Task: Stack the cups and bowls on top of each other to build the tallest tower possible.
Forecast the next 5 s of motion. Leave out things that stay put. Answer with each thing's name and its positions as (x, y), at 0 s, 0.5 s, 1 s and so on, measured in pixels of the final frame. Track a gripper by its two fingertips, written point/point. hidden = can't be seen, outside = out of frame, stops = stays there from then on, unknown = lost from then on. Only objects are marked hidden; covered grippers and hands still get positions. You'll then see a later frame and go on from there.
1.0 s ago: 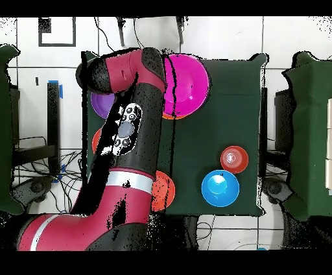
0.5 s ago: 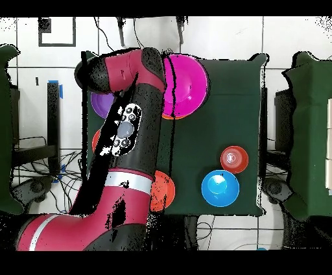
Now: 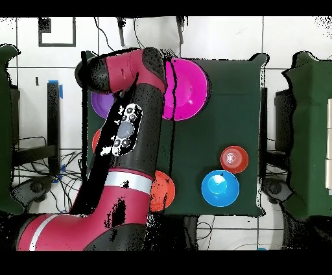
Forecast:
gripper: (156, 83)/(156, 83) (156, 84)/(156, 84) (155, 85)/(155, 85) (155, 84)/(155, 84) (154, 84)/(154, 84) (154, 84)/(154, 84) (155, 84)/(155, 84) (155, 84)/(155, 84) (154, 84)/(154, 84) (153, 84)/(154, 84) (149, 84)/(159, 85)

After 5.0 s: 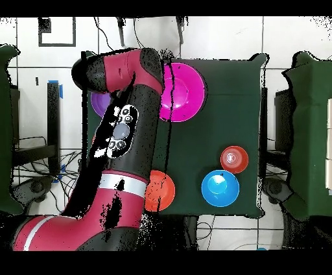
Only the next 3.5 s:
gripper: (149, 84)/(159, 85) (147, 84)/(157, 85) (143, 80)/(153, 82) (137, 73)/(149, 75) (151, 82)/(164, 86) (182, 97)/(194, 102) (199, 105)/(211, 112) (209, 109)/(221, 115)

